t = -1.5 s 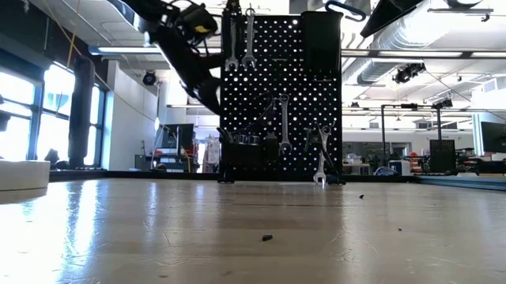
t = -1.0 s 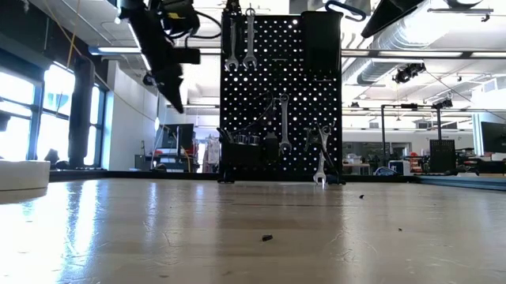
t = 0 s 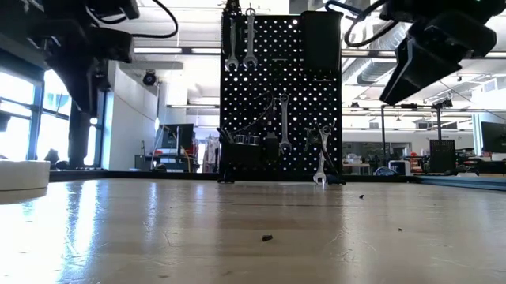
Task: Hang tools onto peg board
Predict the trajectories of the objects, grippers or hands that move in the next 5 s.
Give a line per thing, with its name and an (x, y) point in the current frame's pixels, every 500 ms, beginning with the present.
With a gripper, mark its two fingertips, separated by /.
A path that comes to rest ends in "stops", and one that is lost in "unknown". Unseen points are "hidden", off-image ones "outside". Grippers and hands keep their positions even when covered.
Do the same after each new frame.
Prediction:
roll of white tape: (5, 175) (5, 175) (5, 175) (5, 175) (5, 175) (12, 176) (14, 176) (83, 167) (203, 104) (262, 68) (269, 58)
left gripper: (92, 118)/(96, 116) (63, 137)/(68, 135) (35, 156)/(40, 155) (27, 163)/(32, 161) (24, 166)/(29, 163) (41, 164)/(55, 162) (28, 175)/(50, 171) (89, 179)/(99, 172) (194, 94)/(193, 97) (238, 45)/(234, 55) (239, 38)/(239, 49)
right gripper: (380, 99)/(391, 104) (369, 102)/(378, 108) (357, 106)/(365, 111) (359, 106)/(367, 111) (363, 105)/(373, 109) (369, 105)/(382, 110) (375, 105)/(390, 109) (387, 101)/(403, 106) (386, 91)/(396, 94) (367, 78)/(372, 82) (340, 57)/(345, 57)

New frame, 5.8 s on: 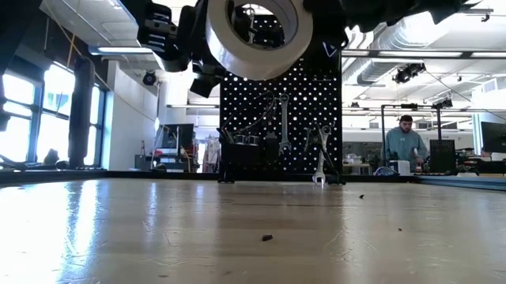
roll of white tape: (259, 26) (272, 27) (284, 28) (305, 39) (338, 66) (328, 109) (326, 114) (326, 116) (323, 119) (323, 127) (322, 133)
left gripper: (227, 20)/(234, 32) (229, 32)/(246, 52) (231, 45)/(259, 72) (241, 59)/(267, 90) (261, 77)/(270, 106) (259, 97)/(267, 123) (259, 99)/(267, 125) (259, 99)/(267, 125) (260, 99)/(267, 125) (261, 100)/(267, 125) (264, 101)/(267, 126)
right gripper: (297, 14)/(305, 2) (308, 13)/(315, 4) (319, 12)/(325, 5) (335, 21)/(340, 18) (360, 47)/(363, 48) (343, 92)/(346, 94) (338, 100)/(341, 102) (337, 103)/(340, 105) (334, 106)/(337, 108) (332, 114)/(336, 116) (334, 117)/(337, 119)

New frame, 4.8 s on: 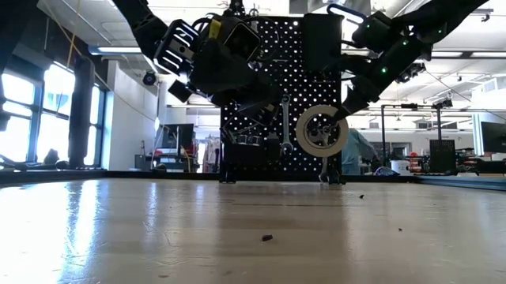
roll of white tape: (322, 131) (322, 135) (323, 139) stops
left gripper: (262, 100)/(267, 125) (268, 102)/(267, 128) (274, 104)/(267, 130) (262, 97)/(250, 121) (223, 74)/(207, 98) (183, 51)/(165, 74) (162, 50)/(140, 74) (152, 64)/(126, 89) (144, 77)/(115, 101) (138, 82)/(110, 107) (137, 85)/(108, 112)
right gripper: (331, 119)/(334, 121) (337, 115)/(341, 117) (343, 110)/(348, 113) (351, 93)/(362, 98) (361, 59)/(385, 66) (371, 24)/(409, 35) (381, 21)/(425, 37) (391, 39)/(435, 63) (399, 53)/(444, 83) (398, 59)/(447, 85) (398, 57)/(451, 85)

